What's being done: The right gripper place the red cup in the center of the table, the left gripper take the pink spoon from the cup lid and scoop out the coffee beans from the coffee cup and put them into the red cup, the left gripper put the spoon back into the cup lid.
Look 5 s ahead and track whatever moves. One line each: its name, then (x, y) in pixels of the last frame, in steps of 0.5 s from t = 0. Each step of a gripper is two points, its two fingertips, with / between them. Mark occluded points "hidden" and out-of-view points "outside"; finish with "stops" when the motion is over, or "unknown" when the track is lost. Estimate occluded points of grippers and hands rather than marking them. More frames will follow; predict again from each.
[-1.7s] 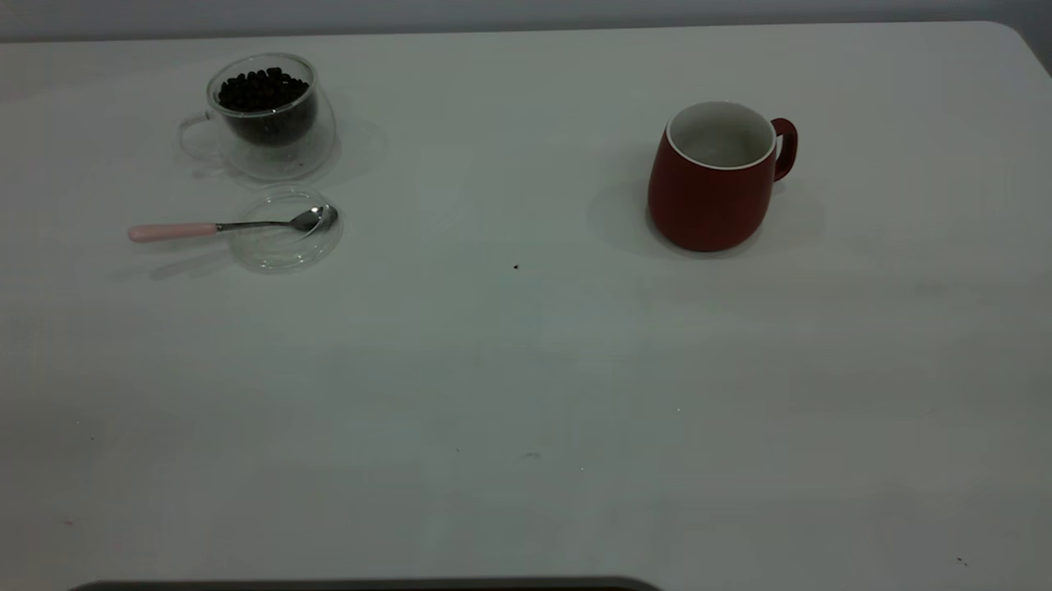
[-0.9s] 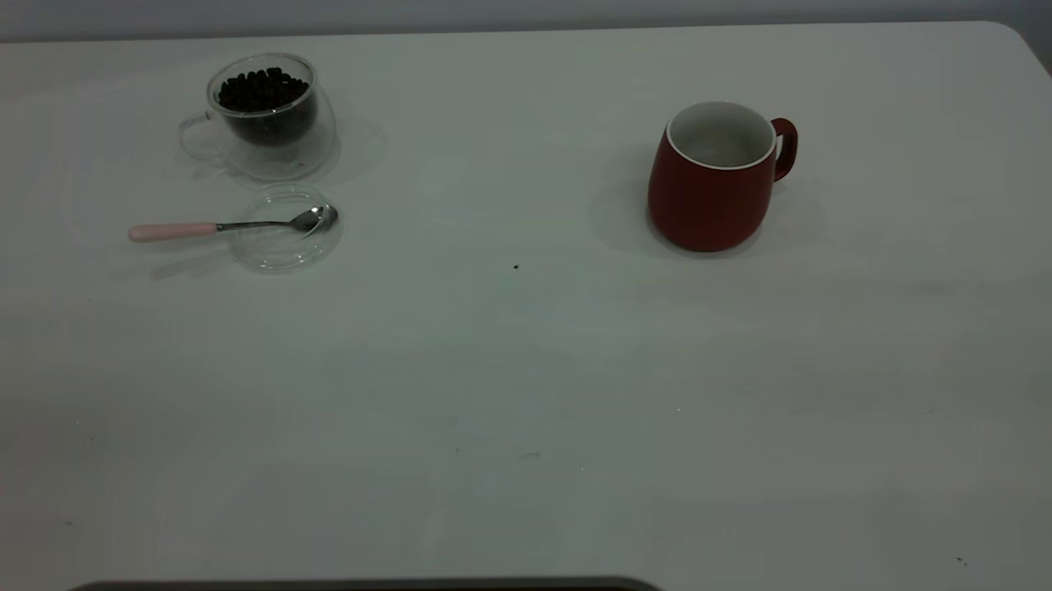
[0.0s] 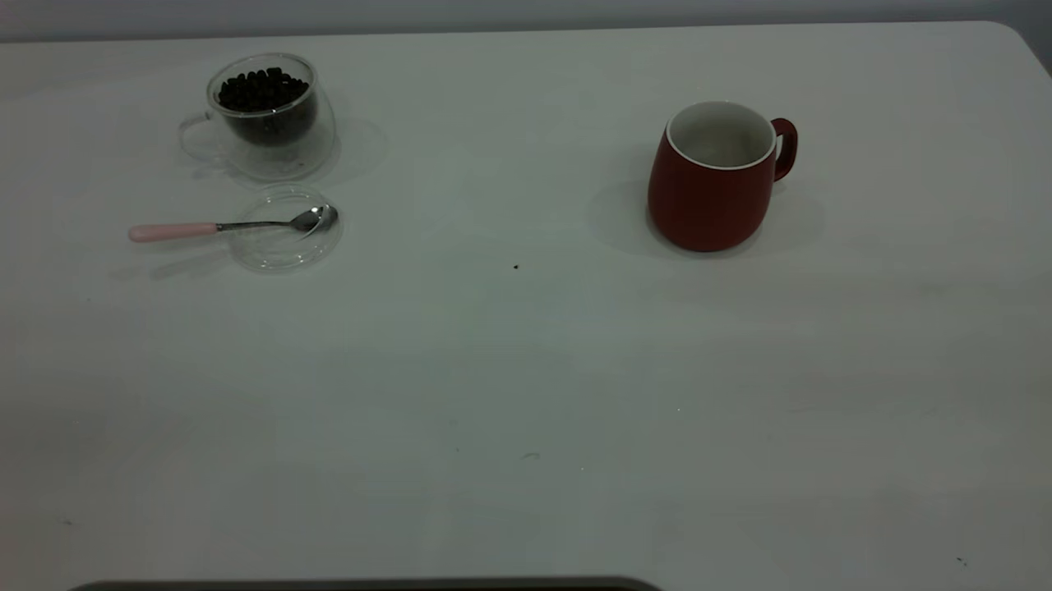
red cup: (718, 176) (718, 176) (718, 176) (718, 176) (716, 177) (636, 179) (557, 181) stops
robot's right gripper: outside outside outside (953, 170)/(967, 109) (812, 181)/(813, 119) (676, 189)/(677, 126) (530, 179)/(543, 111) outside outside outside outside

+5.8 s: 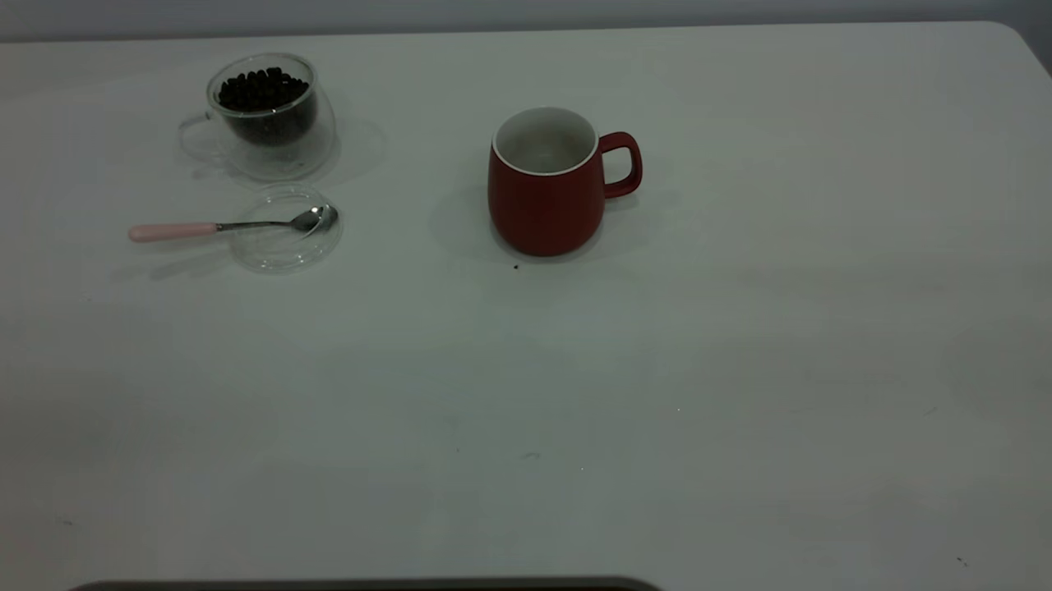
robot's left gripper: outside outside outside outside outside outside outside (13, 52)/outside outside (16, 258)/(33, 203) (130, 253)/(145, 202)

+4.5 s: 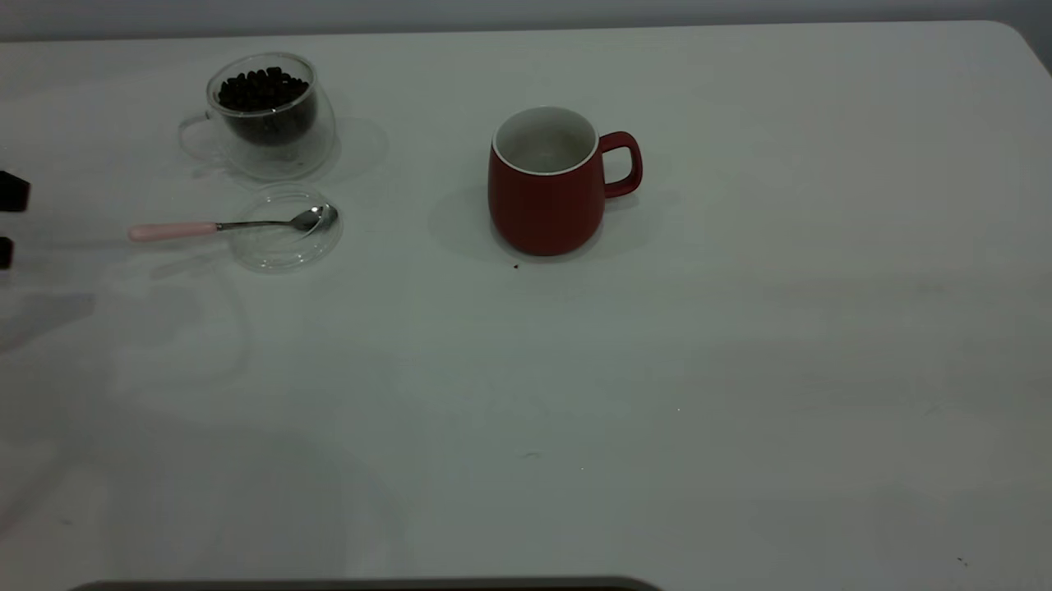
pink-handled spoon: (235, 225) (235, 225) (235, 223) (237, 217) (198, 214) (133, 70) (157, 67) (193, 88) (197, 91) (191, 89) (172, 82)
robot's left gripper: (12, 257)/(29, 201) (128, 252)/(143, 201) (180, 258)/(193, 206) (185, 231)/(191, 203) (153, 229)/(154, 219) (58, 72)/(58, 64) (114, 46)/(118, 40) (142, 88)/(146, 82) (147, 92)/(150, 83) (152, 96)/(154, 84) (122, 93)/(122, 80)

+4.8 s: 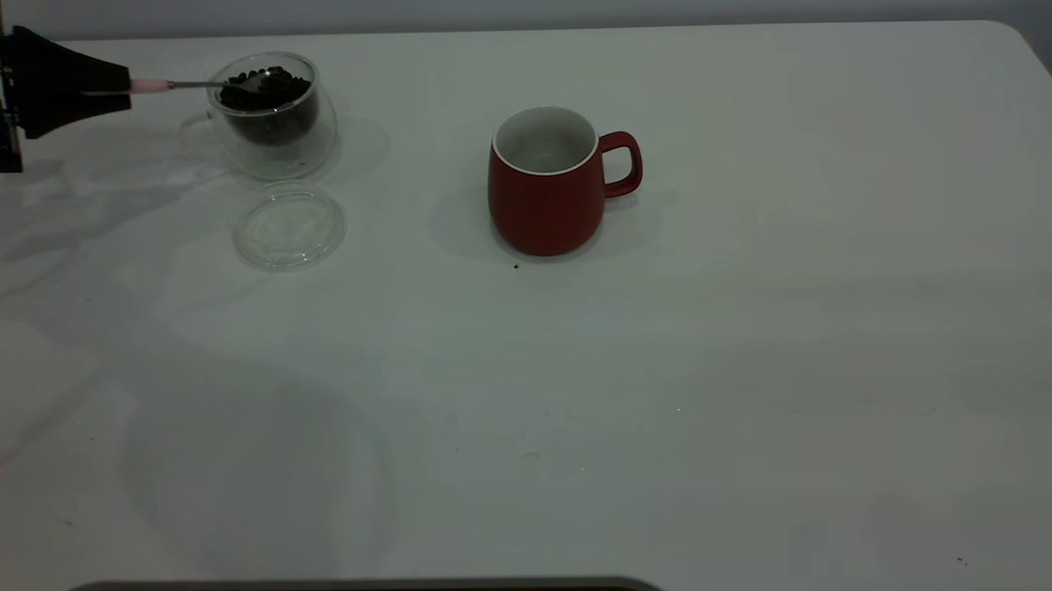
pink-handled spoon: (179, 84) (162, 79) (168, 38) (263, 59) (359, 80) (440, 97) (459, 100) (394, 108) (222, 123) (147, 148) (198, 187)
robot's left gripper: (130, 95)/(130, 82) (108, 93)/(108, 80) (113, 48)/(112, 34) (232, 46)/(232, 32) (338, 72)/(341, 59) (395, 98)/(399, 87) (418, 91)/(422, 88) (387, 48)/(390, 44) (130, 34)/(131, 26) (55, 168)/(56, 159) (135, 199)/(137, 192)

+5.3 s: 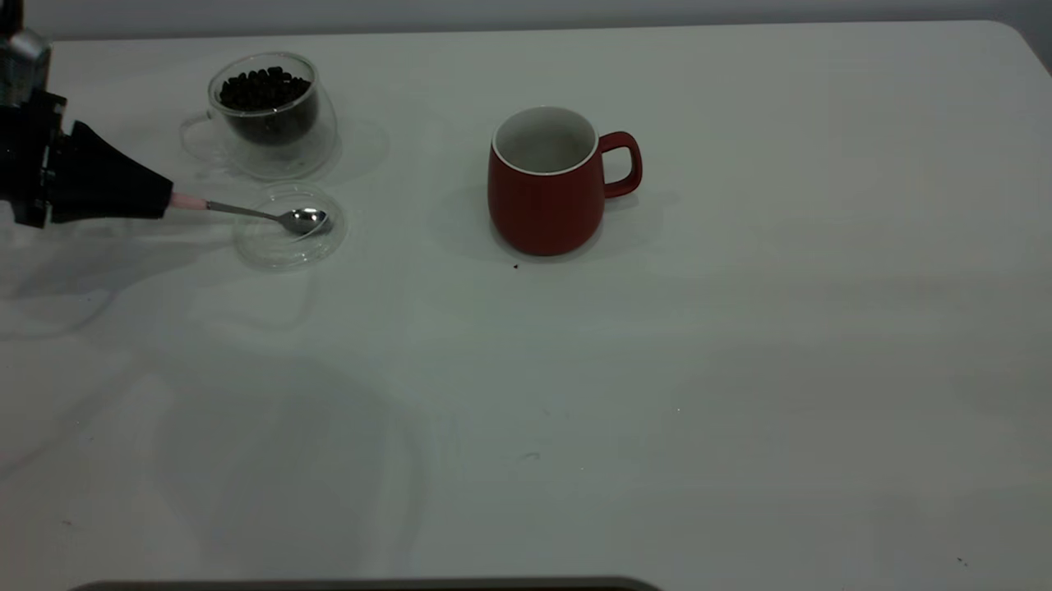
robot's left gripper: (170, 206)/(173, 199) (179, 212)/(183, 204) (177, 224)/(188, 196) (173, 228)/(187, 200) (111, 150)/(131, 126) outside/(61, 13) outside outside outside stops

